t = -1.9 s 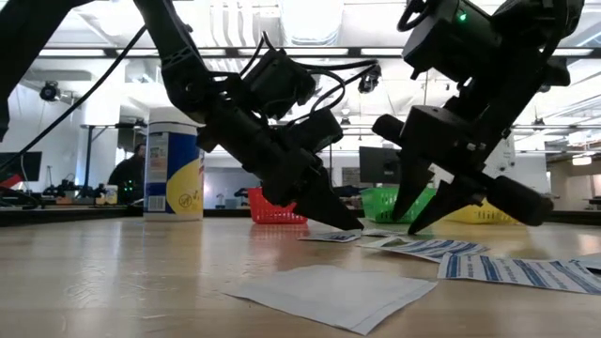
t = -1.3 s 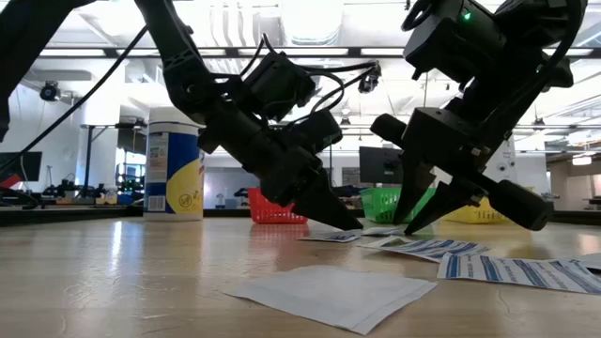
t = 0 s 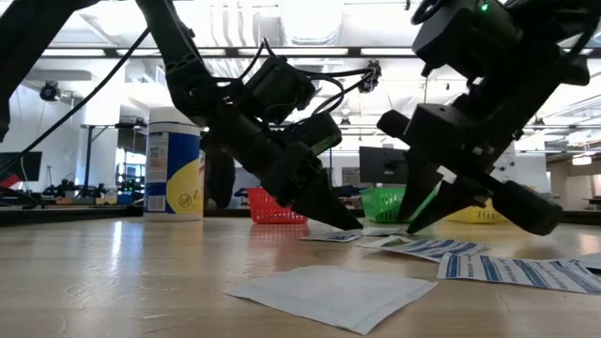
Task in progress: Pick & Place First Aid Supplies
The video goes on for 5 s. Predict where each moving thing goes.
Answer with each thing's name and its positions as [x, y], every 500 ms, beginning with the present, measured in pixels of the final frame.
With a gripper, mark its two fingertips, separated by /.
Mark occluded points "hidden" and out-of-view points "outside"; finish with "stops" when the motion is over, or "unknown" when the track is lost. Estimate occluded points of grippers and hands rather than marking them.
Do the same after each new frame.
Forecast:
small white and green packet: [383, 231] [382, 231] [380, 232] [377, 226] [396, 203] [393, 143] [398, 147] [394, 165] hidden hidden hidden
robot's left gripper: [340, 261]/[340, 261] [341, 260]/[341, 260] [344, 257]/[344, 257] [348, 222]/[348, 222] [338, 195]/[338, 195] [295, 144]/[295, 144] [272, 120]/[272, 120] [273, 122]/[273, 122] [272, 122]/[272, 122] [268, 114]/[268, 114] [265, 154]/[265, 154]
robot's right gripper: [407, 232]/[400, 225] [407, 236]/[399, 229] [402, 243]/[401, 242] [401, 232]/[401, 232] [415, 205]/[415, 205] [414, 145]/[414, 145] [406, 139]/[406, 139] [400, 159]/[400, 159] [395, 183]/[395, 183] [390, 170]/[393, 168] [394, 154]/[397, 156]

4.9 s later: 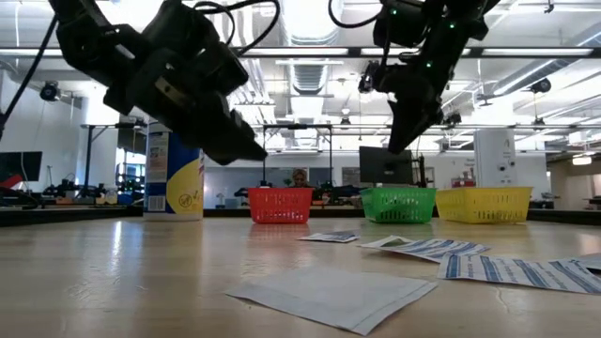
robot's left gripper: [261, 150]/[261, 150] [286, 176]/[286, 176] [303, 206]/[303, 206] [302, 238]/[302, 237] [300, 241]/[300, 241] [300, 242]/[300, 242] [302, 241]/[302, 241] [303, 235]/[303, 235] [306, 220]/[306, 220] [305, 235]/[305, 235] [303, 238]/[303, 238]
robot's right gripper: [390, 152]/[394, 153] [396, 158]/[398, 160] [379, 143]/[381, 148] [354, 180]/[356, 183] [352, 209]/[353, 210] [351, 232]/[353, 232] [353, 234]/[354, 234] [359, 233]/[359, 233] [361, 230]/[361, 230] [339, 210]/[343, 212] [347, 237]/[352, 238]

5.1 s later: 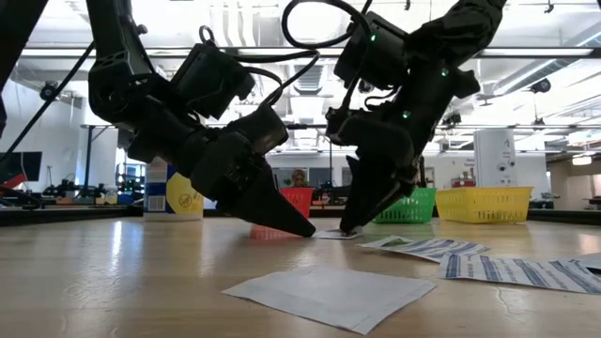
small white and blue packet: [335, 234] [337, 234] [338, 234] [345, 233] [367, 219] [369, 162] [386, 143] [399, 180] hidden hidden hidden
robot's left gripper: [303, 238]/[303, 238] [305, 237]/[305, 237] [309, 234]/[309, 234] [310, 227]/[310, 227] [316, 201]/[316, 201] [315, 203]/[315, 203] [314, 204]/[314, 204] [319, 199]/[319, 199] [322, 194]/[322, 194] [329, 185]/[329, 185] [333, 162]/[333, 162]
robot's right gripper: [351, 239]/[355, 240] [364, 247]/[366, 248] [371, 251]/[372, 251] [373, 247]/[373, 247] [390, 222]/[390, 222] [382, 149]/[382, 149] [399, 136]/[399, 136] [412, 174]/[412, 174] [403, 174]/[407, 173] [395, 167]/[400, 167] [392, 130]/[393, 132]

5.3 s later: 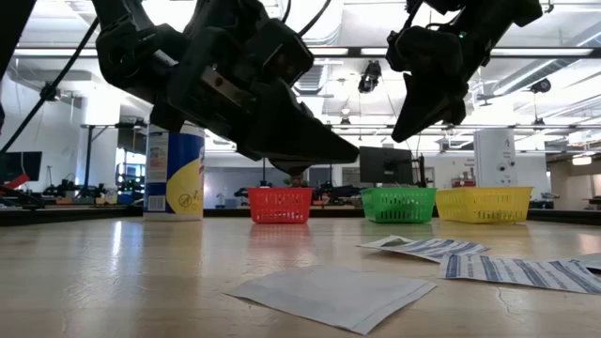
white and green ointment sachet: [388, 242] [388, 242] [388, 242] [377, 239] [366, 237] [357, 235] [351, 235] [351, 235] [351, 235] [355, 233] [357, 231]
robot's left gripper: [347, 149]/[347, 149] [369, 197]/[369, 197] [362, 210]/[362, 210] [364, 233]/[364, 233] [339, 250]/[339, 250] [338, 230]/[338, 230] [340, 215]/[340, 215] [336, 216]/[336, 216] [332, 222]/[332, 222] [335, 230]/[335, 230] [335, 253]/[335, 253]
robot's right gripper: [396, 140]/[397, 140] [399, 136]/[400, 137] [397, 136]/[398, 137] [397, 136]/[398, 137] [409, 159]/[410, 160] [415, 188]/[415, 188] [391, 175]/[389, 174] [371, 215]/[364, 208] [368, 229]/[358, 220] [367, 237]/[360, 230] [366, 236]/[360, 230]

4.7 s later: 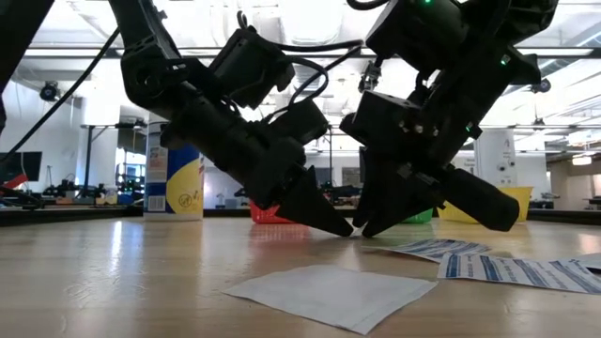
white and green ointment sachet: [357, 232] [358, 231] [366, 231] [405, 201] [424, 156] [444, 141] hidden hidden hidden hidden hidden
robot's left gripper: [337, 249]/[337, 249] [337, 250]/[337, 250] [336, 216]/[336, 216] [325, 213]/[325, 213] [324, 211]/[324, 211] [328, 204]/[328, 204] [328, 203]/[328, 203] [328, 203]/[328, 203] [329, 201]/[329, 201] [351, 178]/[351, 178] [385, 165]/[385, 165]
robot's right gripper: [367, 238]/[360, 230] [362, 232]/[361, 231] [370, 232]/[370, 232] [407, 206]/[407, 205] [421, 153]/[421, 153] [447, 145]/[447, 145] [472, 179]/[472, 179] [474, 191]/[474, 191] [470, 186]/[475, 183] [456, 170]/[461, 171] [462, 160]/[465, 162]

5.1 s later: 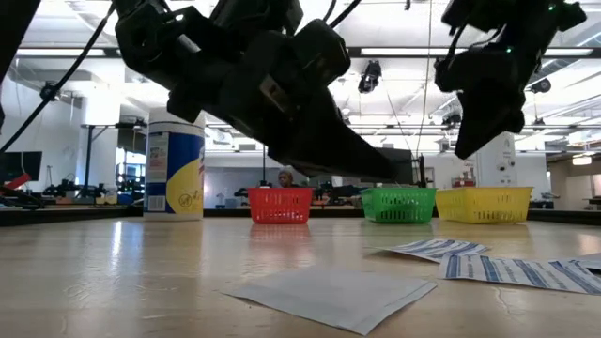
blue-striped bandage packet: [433, 249] [422, 244] [411, 240] [402, 236] [397, 236] [393, 235] [388, 235] [386, 235] [389, 232] [390, 227] [388, 221]
robot's left gripper: [386, 166]/[386, 166] [388, 219]/[388, 219] [370, 250]/[370, 250] [360, 250]/[360, 250] [363, 200]/[363, 200] [360, 213]/[360, 213] [352, 236]/[352, 236] [348, 241]/[348, 241] [347, 242]/[347, 242] [347, 242]/[347, 242] [344, 215]/[344, 215]
robot's right gripper: [461, 157]/[463, 159] [431, 125]/[433, 130] [434, 135]/[435, 140] [443, 128]/[443, 135] [445, 119]/[445, 127] [436, 166]/[437, 171] [403, 199]/[406, 202] [396, 219]/[405, 225] [404, 229]/[410, 236] [405, 228]/[407, 232] [408, 228]/[408, 228]

